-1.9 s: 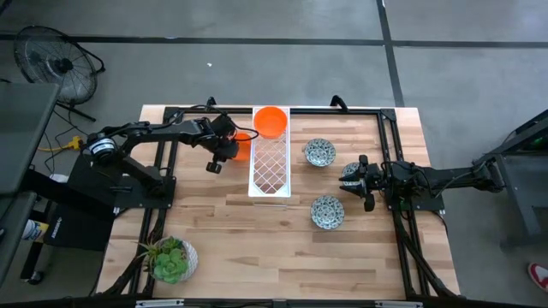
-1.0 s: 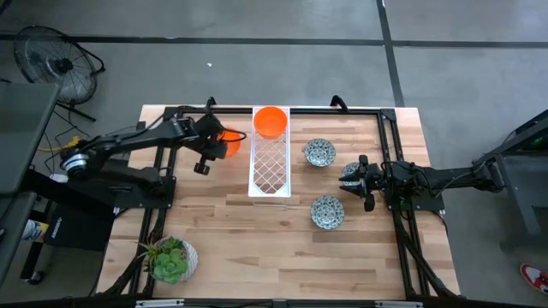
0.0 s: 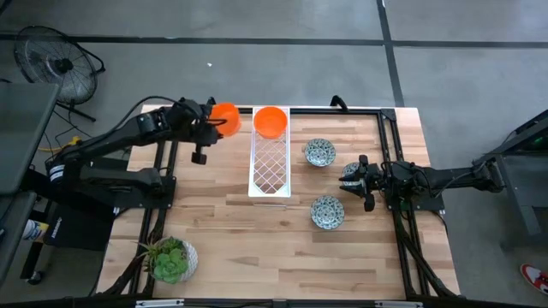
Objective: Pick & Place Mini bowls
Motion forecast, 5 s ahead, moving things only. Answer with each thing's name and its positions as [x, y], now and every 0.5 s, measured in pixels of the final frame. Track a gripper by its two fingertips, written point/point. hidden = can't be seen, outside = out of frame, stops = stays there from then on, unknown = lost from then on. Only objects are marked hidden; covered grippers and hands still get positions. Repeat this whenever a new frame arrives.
orange mini bowl: [224, 119] [231, 110] [237, 102] [242, 99] [249, 98] [253, 97] [258, 102] [267, 103] [268, 106] [268, 110] [268, 113]
robot's left gripper: [223, 135]/[223, 135] [228, 123]/[228, 123] [237, 122]/[237, 122] [239, 118]/[239, 118] [243, 115]/[243, 115] [246, 113]/[246, 113] [248, 116]/[248, 116] [258, 117]/[258, 117] [259, 120]/[259, 120] [257, 123]/[257, 123] [259, 125]/[259, 125]

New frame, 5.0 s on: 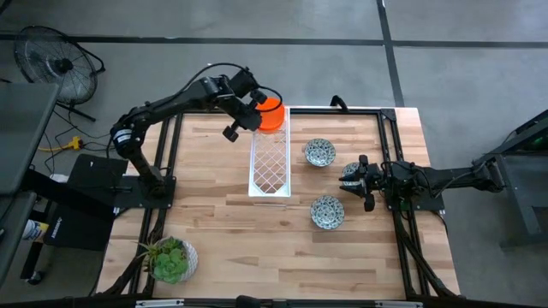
robot's left gripper: [259, 125]/[259, 125] [261, 123]/[257, 127] [265, 116]/[261, 121] [269, 116]/[269, 116] [269, 109]/[269, 109] [270, 118]/[270, 118] [269, 121]/[269, 121] [268, 120]/[268, 120] [254, 135]/[254, 135] [224, 150]/[224, 150] [214, 158]/[214, 158]

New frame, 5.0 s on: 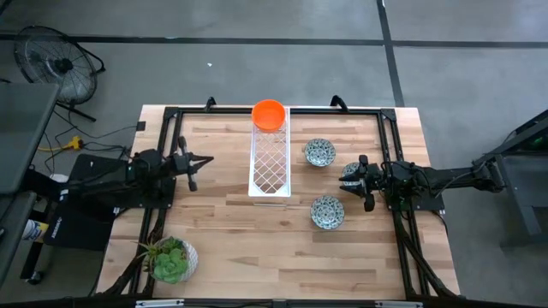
robot's left gripper: [214, 158]/[214, 158] [217, 167]/[217, 167] [217, 175]/[217, 175] [218, 173]/[218, 173] [216, 158]/[216, 158] [218, 162]/[218, 162] stops

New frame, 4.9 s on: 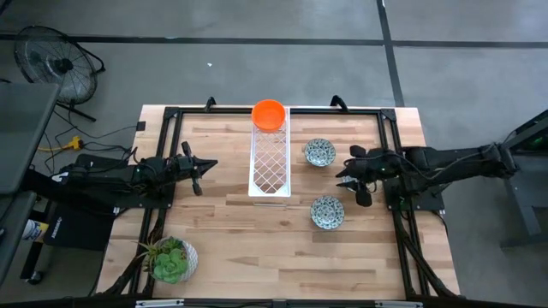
robot's right gripper: [335, 185]/[335, 178] [338, 187]/[338, 180] [346, 207]/[345, 200] [345, 224]/[342, 218] [344, 233]/[338, 222] [340, 232]/[334, 222] [339, 229]/[334, 221] [338, 228]/[335, 223] [337, 227]/[335, 224] stops

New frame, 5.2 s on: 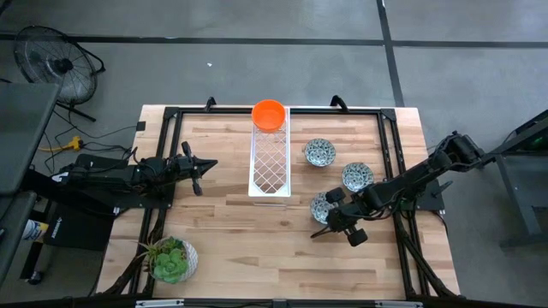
blue patterned mini bowl: [327, 208] [329, 203] [329, 201] [328, 196] [326, 188] [322, 179] [309, 171] [295, 169] [285, 167] [279, 165] [273, 164]
robot's right gripper: [335, 223]/[335, 223] [336, 217]/[336, 217] [336, 215]/[336, 215] [334, 211]/[334, 211] [334, 201]/[334, 201] [329, 193]/[329, 193] [319, 186]/[319, 186] [308, 184]/[308, 184] [300, 179]/[300, 179] [292, 181]/[292, 181] [287, 178]/[287, 178]

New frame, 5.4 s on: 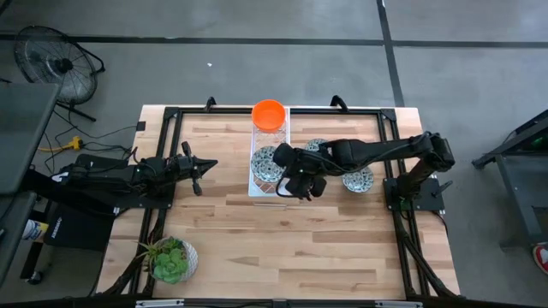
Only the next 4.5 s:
robot's right gripper: [284, 176]/[284, 176] [283, 177]/[283, 177] [284, 177]/[284, 177] [284, 178]/[280, 174] [285, 177]/[279, 170] [300, 168]/[297, 159] [329, 164]/[330, 155] [354, 171]/[354, 162] [351, 184]/[353, 175] [349, 192]/[351, 182]

